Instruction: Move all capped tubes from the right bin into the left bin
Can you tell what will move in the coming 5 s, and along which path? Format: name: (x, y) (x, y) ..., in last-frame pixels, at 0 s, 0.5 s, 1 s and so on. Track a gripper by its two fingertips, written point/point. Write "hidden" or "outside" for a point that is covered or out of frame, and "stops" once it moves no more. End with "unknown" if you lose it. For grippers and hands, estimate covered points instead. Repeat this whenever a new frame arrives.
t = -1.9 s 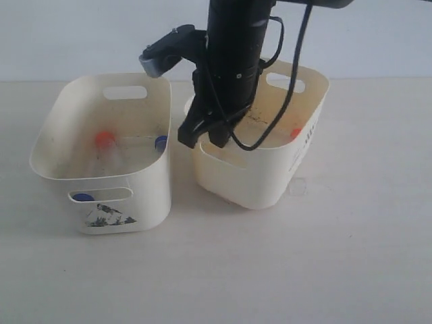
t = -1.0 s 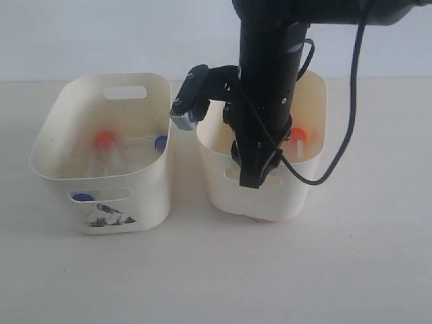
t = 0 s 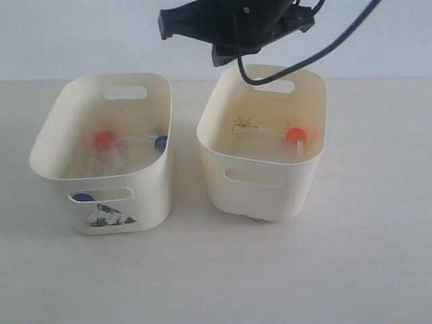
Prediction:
orange-capped clear tube: (297, 149) (297, 149) (297, 149) (297, 149) (298, 149) (298, 149) (298, 149) (299, 150) (300, 150) (300, 150) (311, 152)
cream bin with WORLD print: (262, 144) (262, 144) (262, 144) (262, 144) (263, 143) (264, 142) (264, 142) (264, 142) (265, 140) (267, 139) (285, 133)
robot's right gripper: (218, 60)/(218, 60) (248, 108)/(248, 108) (259, 113)/(259, 113) (262, 128)/(262, 129) (264, 140)/(264, 140) (247, 140)/(279, 145) (246, 140)/(281, 145) (241, 140)/(285, 145) (247, 138)/(291, 144) (248, 137)/(292, 144) (255, 142)/(298, 152)

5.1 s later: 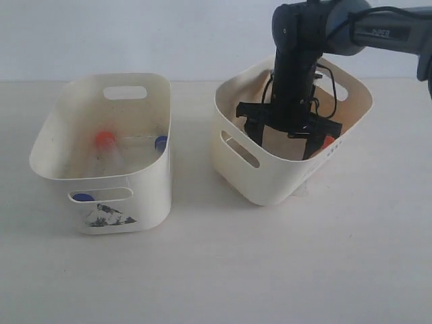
orange-capped clear tube: (313, 152) (315, 152) (313, 152) hidden hidden hidden hidden hidden hidden hidden (297, 148)
cream bin with WORLD print: (289, 132) (291, 131) (291, 131) (297, 129) (297, 129) (292, 130) (292, 130) (292, 130) (287, 131) (267, 138) (263, 138)
robot's right gripper: (258, 151)/(301, 162) (260, 155)/(304, 165) (248, 163)/(291, 174) (251, 175)/(295, 182) (270, 180)/(270, 180) (294, 104)/(294, 104) (264, 110)/(264, 110) (260, 137)/(260, 137) (255, 138)/(255, 138) (287, 144)/(287, 144) (277, 138)/(277, 138)

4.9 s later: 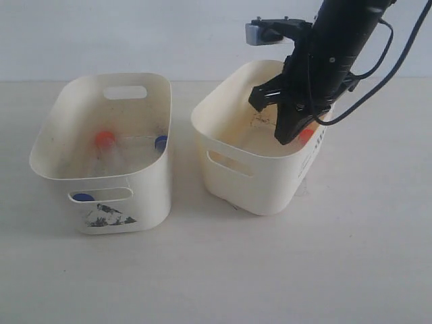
orange-capped clear tube: (297, 148) (297, 148) (299, 150) (293, 148) (287, 151) stops
cream bin with WORLD print: (263, 138) (263, 138) (266, 139) (259, 144) (269, 154) stops
robot's right gripper: (279, 138)/(279, 138) (275, 138)/(275, 138) (259, 155)/(259, 155) (289, 162)/(289, 162) (320, 148)/(320, 148) (284, 108)/(285, 108) (253, 133)/(283, 123) (263, 128)/(297, 120) (257, 153)/(293, 145) (253, 155)/(289, 148) (249, 148)/(287, 142)

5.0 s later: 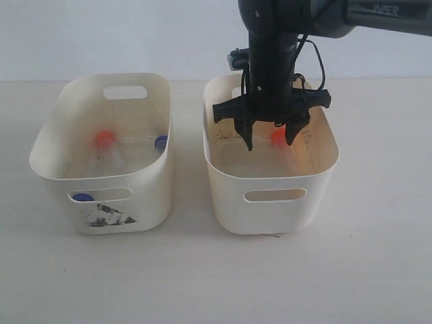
orange-capped clear tube: (287, 151) (288, 151) (289, 152) (291, 153) hidden hidden hidden (241, 141) (238, 140) (235, 138) (235, 138)
cream bin with WORLD print: (269, 154) (274, 152) (278, 150) (276, 149) (266, 150) (264, 150) (264, 150) (249, 149) (243, 149) stops
robot's right gripper: (249, 148)/(287, 142) (242, 152)/(279, 148) (265, 156)/(300, 147) (261, 174)/(306, 158) (246, 183)/(290, 173) (246, 182)/(281, 176) (242, 181)/(287, 173) (228, 156)/(274, 154) (214, 137)/(257, 146) (224, 141)/(249, 144) (245, 120)/(245, 120)

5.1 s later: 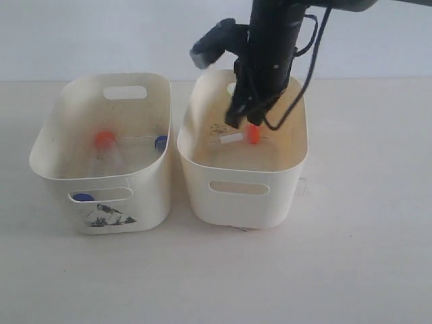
orange-capped clear tube: (235, 138) (235, 138) (235, 138) (238, 140) (229, 139) (171, 109) (113, 80) (100, 176) stops
robot's right gripper: (254, 122)/(254, 122) (245, 122)/(245, 119) (234, 149)/(231, 118) (229, 160)/(226, 129) (238, 155)/(238, 140) (253, 125)/(253, 109) (89, 75)/(109, 65) (111, 81)/(113, 80) (160, 39)/(161, 39) (183, 6)/(183, 6) outside

